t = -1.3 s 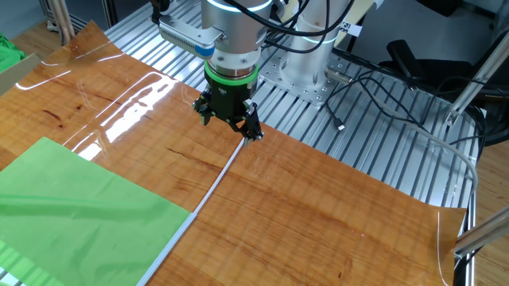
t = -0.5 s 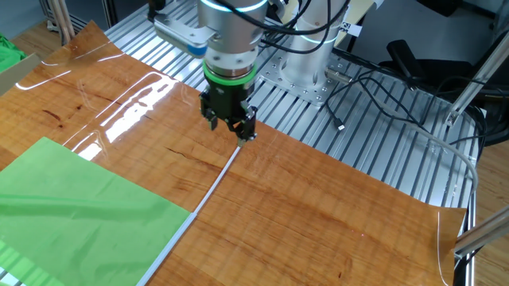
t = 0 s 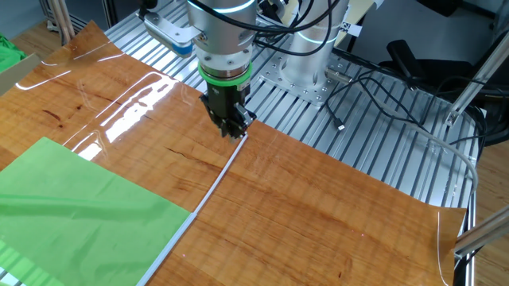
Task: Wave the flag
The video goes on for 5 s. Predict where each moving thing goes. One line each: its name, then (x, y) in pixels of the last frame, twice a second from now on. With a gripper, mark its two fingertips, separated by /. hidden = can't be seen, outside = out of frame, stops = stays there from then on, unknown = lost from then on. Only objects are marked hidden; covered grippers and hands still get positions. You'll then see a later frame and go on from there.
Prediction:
gripper: (233, 140)/(226, 134) (230, 137)/(230, 137) (231, 139)/(231, 139) (232, 146)/(232, 146) (236, 163)/(227, 157) (233, 173)/(219, 164) (228, 181)/(216, 172) (227, 184)/(214, 175) stops

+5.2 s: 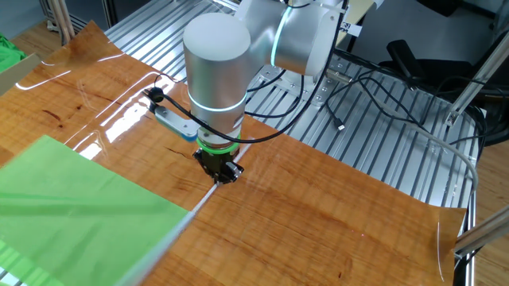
green flag with white pole: (83, 216) (83, 212) (83, 207) (89, 198) (101, 190) (118, 180) (123, 173) (120, 176) (135, 191) (153, 201) (148, 205)
gripper: (221, 183)/(216, 180) (219, 182)/(218, 181) (221, 169)/(220, 169) (228, 139)/(226, 138) (237, 101)/(235, 100) (240, 75)/(238, 74) (237, 56)/(235, 54) (222, 44)/(220, 43) (207, 44)/(206, 43) (226, 59)/(224, 58) (240, 72)/(238, 71)

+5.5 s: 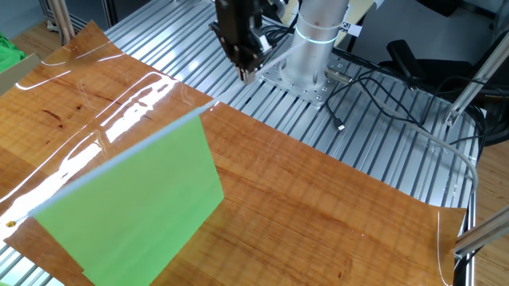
green flag with white pole: (141, 198) (136, 191) (128, 190) (125, 197) (122, 201) (114, 200) (114, 187) (112, 149) (100, 138) (82, 141) (89, 141)
gripper: (247, 78)/(246, 77) (244, 79)/(243, 78) (237, 77)/(235, 76) (233, 76)/(232, 75) (231, 76)/(230, 75) (230, 76)/(229, 75) (238, 51)/(237, 49) (251, 11)/(249, 9) outside outside outside

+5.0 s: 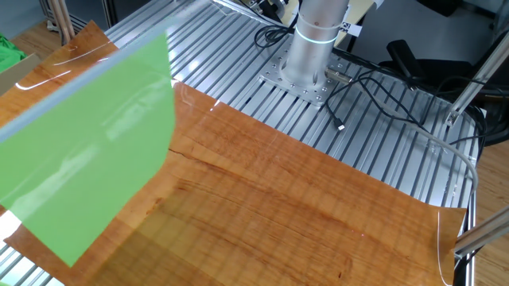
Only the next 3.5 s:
green flag with white pole: (89, 141) (105, 146) (101, 153) (100, 157) (102, 159) (105, 163) (104, 158) (110, 155)
gripper: outside (256, 1)/outside (248, 7)/(247, 5) outside outside outside outside outside

